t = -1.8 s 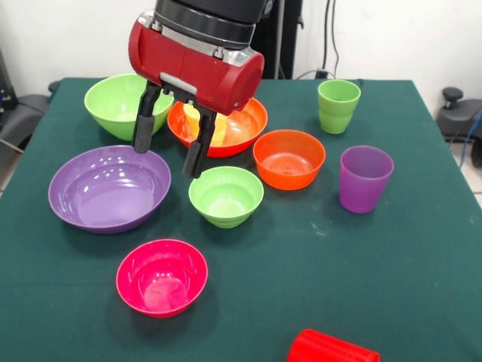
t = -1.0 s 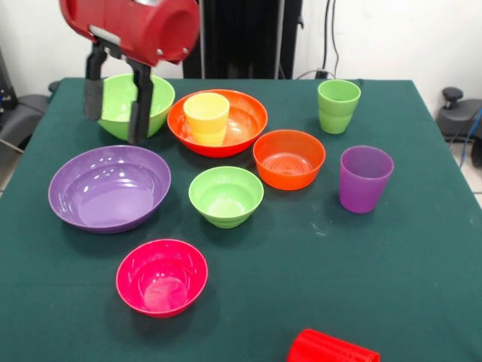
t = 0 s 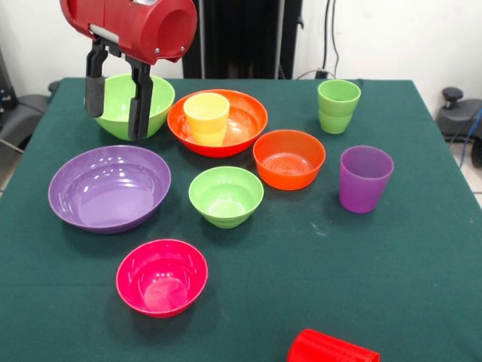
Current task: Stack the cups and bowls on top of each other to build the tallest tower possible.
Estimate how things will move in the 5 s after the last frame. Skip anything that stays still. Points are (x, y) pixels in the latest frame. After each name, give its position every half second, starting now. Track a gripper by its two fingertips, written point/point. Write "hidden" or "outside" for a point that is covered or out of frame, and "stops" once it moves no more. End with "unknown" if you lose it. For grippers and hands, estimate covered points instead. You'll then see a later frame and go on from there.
gripper: (128, 136)/(97, 119) (121, 148)/(90, 131) (120, 179)/(89, 161) (132, 203)/(102, 185) (142, 215)/(113, 197) (135, 216)/(108, 198) (137, 216)/(109, 197) (150, 216)/(122, 197) (164, 225)/(135, 207) (159, 247)/(130, 229) (159, 262)/(130, 245)

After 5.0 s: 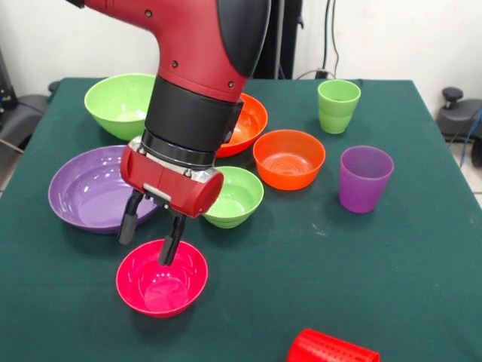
gripper: (160, 262)/(131, 246) (164, 260)/(136, 244) (166, 260)/(138, 244) (167, 268)/(139, 252) (164, 275)/(138, 261) (159, 274)/(133, 260) (159, 274)/(133, 259) (155, 269)/(129, 254) (132, 247)/(106, 231) (114, 239)/(88, 223) (117, 238)/(91, 222)

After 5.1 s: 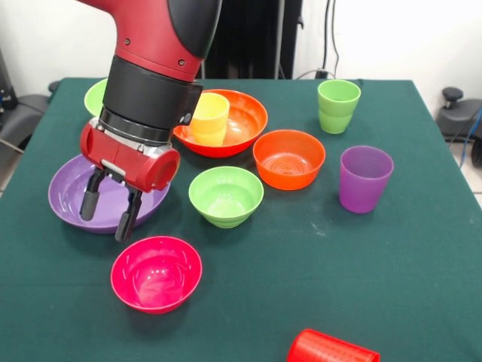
pink bowl: (157, 275) (157, 275) (157, 275) (157, 275) (157, 275) (157, 275) (154, 272) (165, 261) (168, 258) (168, 259) (167, 263)
gripper: (117, 238)/(92, 222) (121, 238)/(95, 222) (129, 240)/(103, 224) (138, 243)/(113, 227) (143, 246)/(118, 230) (159, 255)/(134, 240) (176, 261)/(153, 246) (182, 262)/(159, 248) (182, 262)/(160, 248) (181, 262)/(159, 248) (171, 256)/(147, 241)

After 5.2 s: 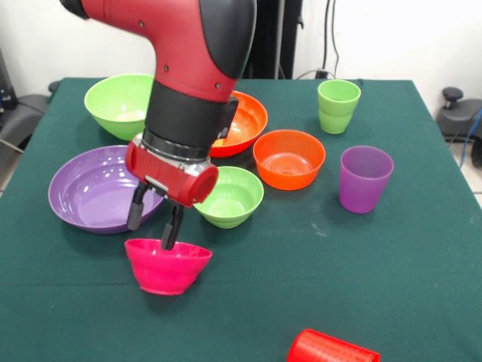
pink bowl: (167, 265) (159, 287) (151, 281) stops
gripper: (166, 251)/(141, 235) (154, 237)/(129, 220) (152, 241)/(126, 224) (149, 241)/(124, 225) (126, 242)/(103, 225) (115, 251)/(93, 234) (118, 255)/(97, 238) (120, 257)/(98, 240) (123, 269)/(100, 252) (135, 285)/(112, 268) (140, 295)/(117, 278)

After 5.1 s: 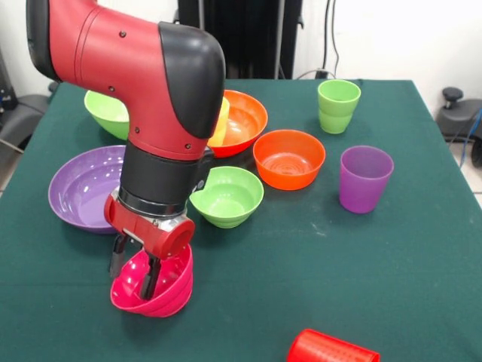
pink bowl: (152, 280) (153, 280) (168, 283) (182, 286) stops
gripper: (142, 296)/(119, 279) (144, 298)/(121, 281) (146, 298)/(123, 281) (147, 265)/(122, 248) (137, 240)/(111, 221) (157, 245)/(130, 227) (184, 256)/(156, 239) (188, 264)/(161, 247) (190, 273)/(163, 257) stops

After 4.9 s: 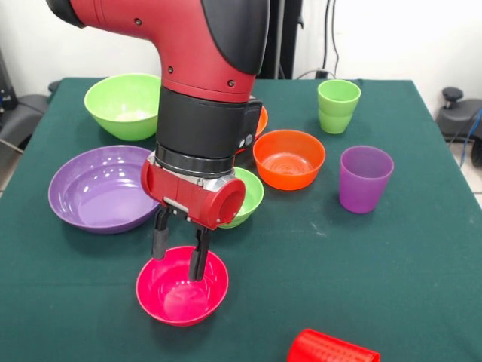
gripper: (189, 277)/(163, 261) (194, 272)/(167, 256) (218, 273)/(190, 258) (257, 275)/(227, 260) (263, 280)/(233, 264) (254, 280)/(225, 264) (253, 280)/(224, 264) (250, 281)/(222, 265) (225, 280)/(198, 264) (213, 280)/(187, 263) (215, 279)/(189, 262)

